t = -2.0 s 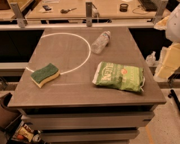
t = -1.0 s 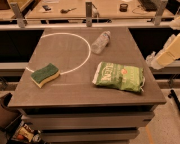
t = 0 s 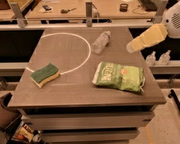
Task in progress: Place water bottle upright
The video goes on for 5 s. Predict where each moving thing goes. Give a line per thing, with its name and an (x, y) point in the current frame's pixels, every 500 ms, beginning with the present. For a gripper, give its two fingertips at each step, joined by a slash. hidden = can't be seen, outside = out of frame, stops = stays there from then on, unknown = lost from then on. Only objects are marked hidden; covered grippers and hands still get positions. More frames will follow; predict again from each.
robot gripper with yellow fingers: (128, 49)/(166, 25) (132, 41)/(170, 23) (131, 38)/(170, 21) (122, 32)/(167, 23) (112, 26)/(165, 24) (104, 25)/(151, 32) (98, 22)/(141, 35) (98, 22)/(138, 34) (96, 24)/(135, 35) (94, 26)/(131, 35) (91, 28)/(127, 35)

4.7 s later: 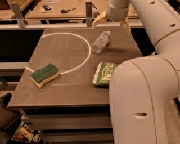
robot gripper with yellow fingers: (93, 26)/(129, 35) (91, 27)/(127, 36) (93, 24)/(128, 39) (91, 28)/(126, 44) (91, 30)/(127, 45) (92, 32)/(128, 44) (91, 33)/(128, 42) (89, 33)/(125, 40) (87, 33)/(123, 39) (86, 34)/(120, 39) (88, 35)/(114, 40)

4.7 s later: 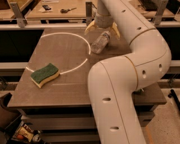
clear plastic water bottle: (101, 42) (100, 42) (98, 41) (98, 40) (98, 40) (101, 40) (106, 38) (113, 36) (120, 33) (125, 30) (129, 26)
robot gripper with yellow fingers: (85, 34)/(119, 39) (89, 36)/(112, 40) (93, 37)/(106, 40) (93, 36)/(105, 39) (93, 36)/(105, 39) (96, 35)/(108, 38) (102, 33)/(114, 37) (110, 31)/(121, 35) (116, 27)/(127, 32) (122, 23)/(132, 30) (127, 19)/(136, 26)

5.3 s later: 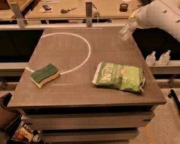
clear plastic water bottle: (132, 24) (134, 20) (138, 16) (138, 9) (135, 2) (127, 1) (125, 1) (125, 1) (125, 1) (122, 3) (119, 6)
robot gripper with yellow fingers: (130, 18)/(139, 24) (132, 14)/(142, 19) (136, 9)/(145, 14) (136, 3)/(147, 6) (131, 0)/(143, 0) (122, 0)/(134, 0) (120, 0)/(132, 0) (120, 0)/(132, 0) (119, 0)/(131, 0) (116, 0)/(129, 0) (113, 2)/(126, 2)

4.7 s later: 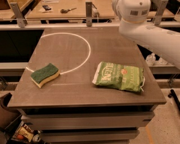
clear plastic water bottle: (121, 4) (118, 8) (115, 11) (112, 14) (110, 17) (108, 18) (107, 19) (107, 20) (107, 22) (107, 23) (108, 24)
robot gripper with yellow fingers: (116, 0)/(128, 0) (112, 3)/(125, 4) (109, 6)/(122, 7) (106, 10)/(119, 11) (105, 12)/(117, 13) (104, 13)/(116, 14) (102, 15)/(114, 15) (101, 16)/(114, 15) (102, 18)/(114, 17) (102, 19)/(114, 18) (103, 21)/(115, 19)

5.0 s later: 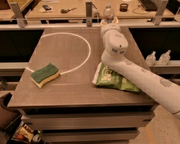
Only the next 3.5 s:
clear plastic water bottle: (108, 24) (107, 25) (106, 27) (105, 28) (105, 30) stops
robot gripper with yellow fingers: (103, 21)/(115, 19) (102, 22)/(114, 21) (101, 24)/(113, 23) (100, 25)/(112, 24) (99, 27)/(112, 27) (99, 28)/(112, 28) stops

